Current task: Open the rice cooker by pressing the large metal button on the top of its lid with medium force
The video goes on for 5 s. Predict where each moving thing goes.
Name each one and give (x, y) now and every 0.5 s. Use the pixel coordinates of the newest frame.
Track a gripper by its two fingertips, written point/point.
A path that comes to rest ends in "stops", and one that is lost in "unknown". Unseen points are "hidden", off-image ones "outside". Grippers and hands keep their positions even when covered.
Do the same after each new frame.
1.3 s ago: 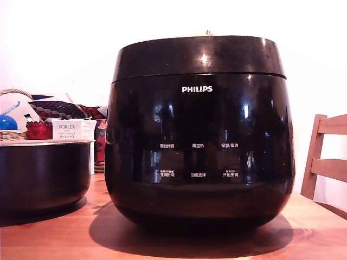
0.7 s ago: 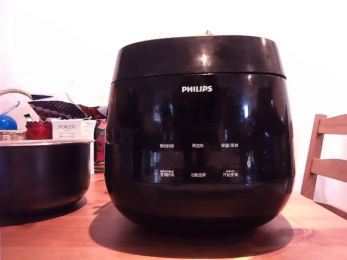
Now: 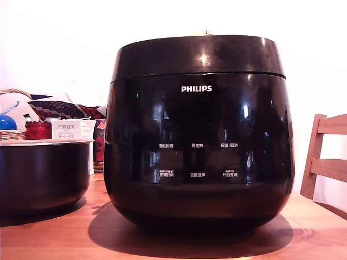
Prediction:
black robot gripper: outside outside outside outside outside (190, 34)/(192, 29) (194, 39)/(196, 34) (196, 41)/(198, 36) (199, 42)/(201, 37) stops

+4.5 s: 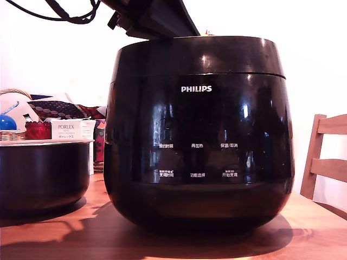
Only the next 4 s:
black rice cooker lid: (199, 56) (199, 56) (198, 49) (197, 42) (196, 38) stops

